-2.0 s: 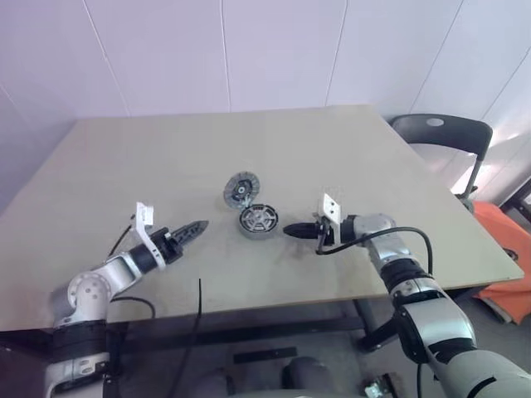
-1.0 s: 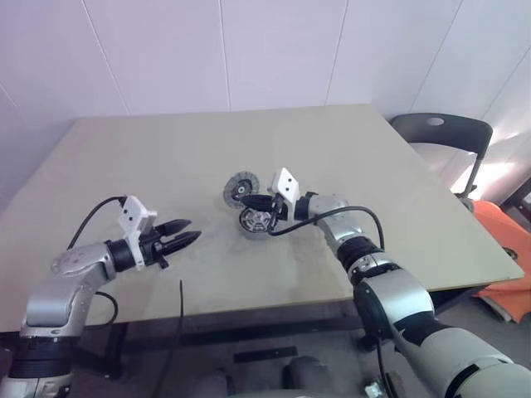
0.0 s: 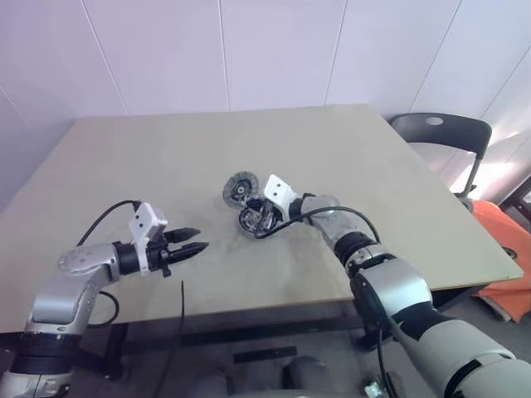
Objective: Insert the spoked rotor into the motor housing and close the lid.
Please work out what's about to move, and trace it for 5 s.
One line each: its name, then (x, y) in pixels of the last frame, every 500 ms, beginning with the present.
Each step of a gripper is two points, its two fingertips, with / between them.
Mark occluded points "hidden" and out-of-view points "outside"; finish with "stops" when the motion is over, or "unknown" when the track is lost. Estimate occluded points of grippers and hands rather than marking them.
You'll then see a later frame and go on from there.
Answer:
left gripper: (201, 231)/(209, 244) (200, 233)/(208, 246) (201, 231)/(210, 244) (203, 231)/(211, 242) (204, 231)/(212, 242) (204, 231)/(212, 243) (203, 231)/(211, 242) (203, 231)/(211, 243) (206, 230)/(214, 241) (213, 233)/(222, 244) (215, 235)/(224, 247)
right gripper: (246, 205)/(248, 201) (245, 210)/(247, 207) (246, 214)/(248, 210) (244, 201)/(246, 198) (246, 202)/(248, 199) (246, 204)/(248, 201) (247, 207)/(249, 204) (242, 192)/(244, 189) (256, 198)/(256, 196) (277, 216)/(275, 213) (274, 215)/(273, 212)

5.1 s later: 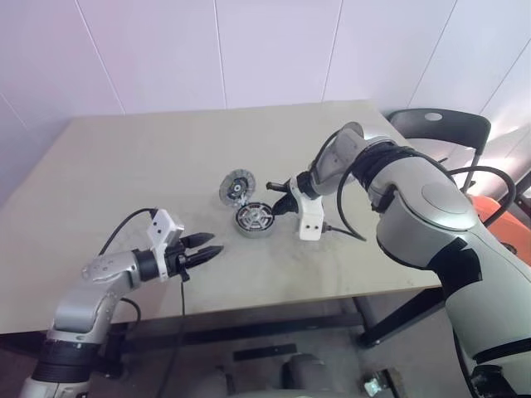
right gripper: (273, 214)/(271, 211) (266, 226)/(263, 221) (266, 228)/(262, 223) (269, 229)/(261, 220) (268, 226)/(262, 218) (263, 226)/(259, 221) (261, 228)/(258, 224) (265, 232)/(261, 227) stops

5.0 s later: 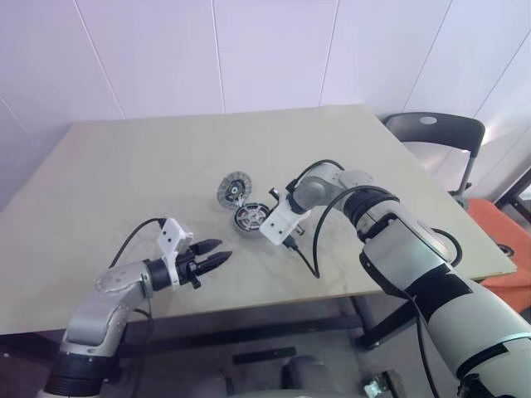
round gray motor housing: (253, 221) (246, 225) (246, 237) (250, 242) (237, 240) (235, 238) (234, 237) (234, 237) (235, 237) (234, 236) (235, 233)
round gray hinged lid: (235, 190) (232, 204) (224, 207) (231, 211) (228, 204) (228, 200) (229, 201) (229, 200) (229, 201) (233, 200) (247, 197)
silver spoked rotor: (253, 217) (247, 222) (246, 234) (250, 238) (237, 236) (235, 235) (234, 234) (234, 234) (235, 235) (234, 234) (235, 230)
right gripper: (268, 232)/(262, 226) (266, 237)/(260, 231) (265, 244)/(257, 235) (265, 250)/(261, 241) (246, 253)/(242, 245) (240, 249)/(236, 242) (239, 245)/(234, 237) (251, 235)/(245, 228) (255, 236)/(251, 230) (252, 237)/(248, 231) (252, 239)/(249, 233)

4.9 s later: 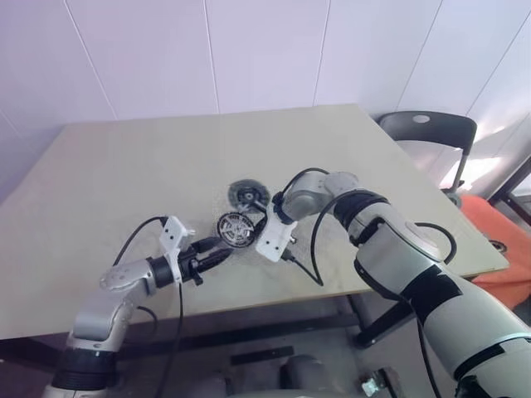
round gray motor housing: (236, 232) (230, 235) (248, 237) (251, 234) (241, 238) (238, 237) (238, 236) (238, 236) (239, 235) (240, 234) (254, 234)
round gray hinged lid: (249, 197) (240, 199) (265, 204) (270, 205) (257, 205) (254, 202) (254, 201) (255, 201) (256, 201) (258, 201) (272, 201)
silver spoked rotor: (236, 230) (230, 232) (248, 234) (251, 230) (241, 234) (238, 233) (238, 232) (238, 232) (239, 232) (240, 231) (254, 231)
right gripper: (253, 238)/(250, 233) (248, 242)/(244, 235) (263, 248)/(256, 238) (262, 246)/(256, 237) (253, 250)/(248, 242) (249, 248)/(244, 240) (252, 249)/(246, 240) (253, 248)/(247, 239) (254, 246)/(248, 238) (255, 244)/(249, 236) (268, 245)/(261, 235)

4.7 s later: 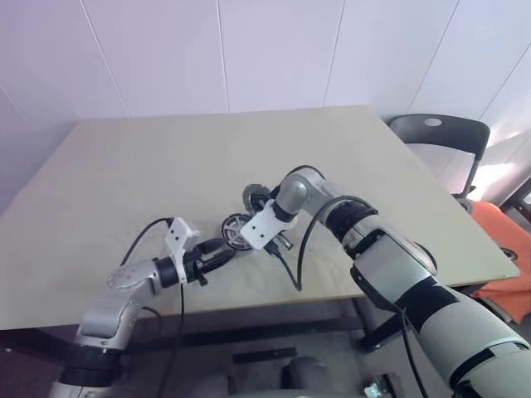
round gray motor housing: (241, 234) (262, 234) (279, 235) (275, 235) (264, 234) (259, 233) (259, 232) (261, 231) (262, 231) (267, 231) (267, 231)
round gray hinged lid: (259, 201) (281, 201) (300, 201) (299, 203) (289, 204) (284, 205) (284, 205) (287, 206) (289, 206) (293, 207) (293, 207)
silver spoked rotor: (241, 231) (262, 231) (279, 231) (275, 231) (264, 230) (259, 229) (259, 228) (261, 226) (263, 226) stops
left gripper: (227, 240)/(236, 251) (235, 235)/(243, 246) (240, 231)/(248, 242) (238, 235)/(247, 245) (236, 238)/(245, 249) (237, 239)/(246, 250) (236, 240)/(245, 251) (234, 240)/(243, 250) (231, 233)/(239, 244) (221, 222)/(231, 233) (215, 223)/(223, 235)
right gripper: (256, 244)/(249, 235) (277, 245)/(269, 235) (293, 247)/(284, 235) (285, 247)/(278, 236) (271, 245)/(264, 234) (262, 245)/(256, 234) (260, 242)/(253, 230) (258, 237)/(249, 224) (255, 153)/(256, 133) (319, 174)/(323, 171) (307, 193)/(311, 190)

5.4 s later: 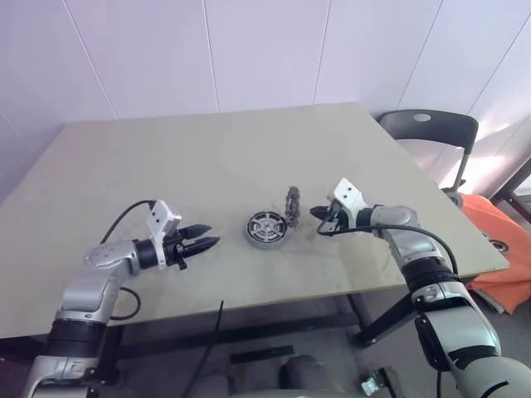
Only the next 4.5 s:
round gray hinged lid: (293, 207) (288, 207) (283, 209) (276, 215) (271, 219) (268, 225) stops
right gripper: (309, 211)/(312, 209) (296, 206)/(298, 203) (285, 204)/(287, 201) (275, 208)/(277, 205) (267, 211)/(269, 207) (259, 215)/(261, 212) (251, 208)/(253, 206) (280, 207)/(281, 205) (270, 211)/(277, 191) (263, 228)/(269, 201)

